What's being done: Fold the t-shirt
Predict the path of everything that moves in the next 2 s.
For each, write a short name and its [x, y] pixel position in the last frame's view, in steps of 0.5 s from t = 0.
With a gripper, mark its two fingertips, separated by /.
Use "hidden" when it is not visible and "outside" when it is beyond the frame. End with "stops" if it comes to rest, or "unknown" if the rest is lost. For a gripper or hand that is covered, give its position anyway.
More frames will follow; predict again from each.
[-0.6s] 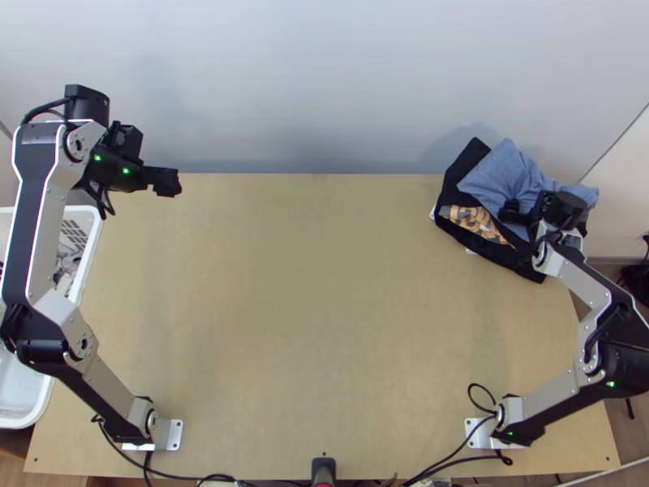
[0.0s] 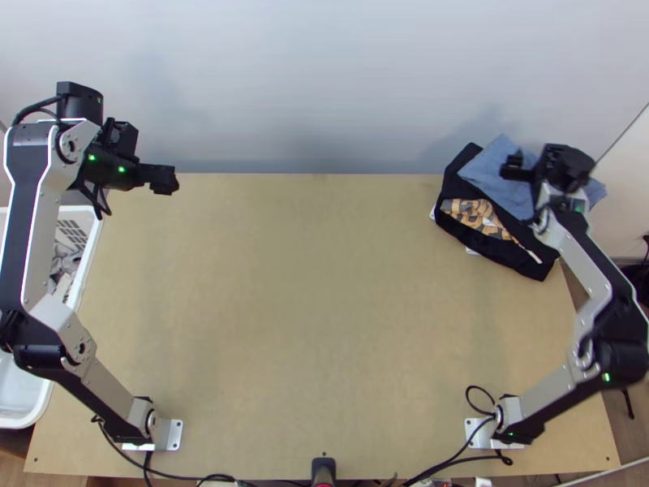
robot's left gripper: [142, 185]/[178, 188] [128, 168]/[167, 170] [12, 153]/[69, 144] outside/[49, 269] [85, 299]/[125, 286]
robot's right gripper: [515, 148]/[556, 151] [497, 150]/[533, 153] [589, 101]/[646, 114] [583, 263]/[644, 273] [507, 289]/[544, 301]

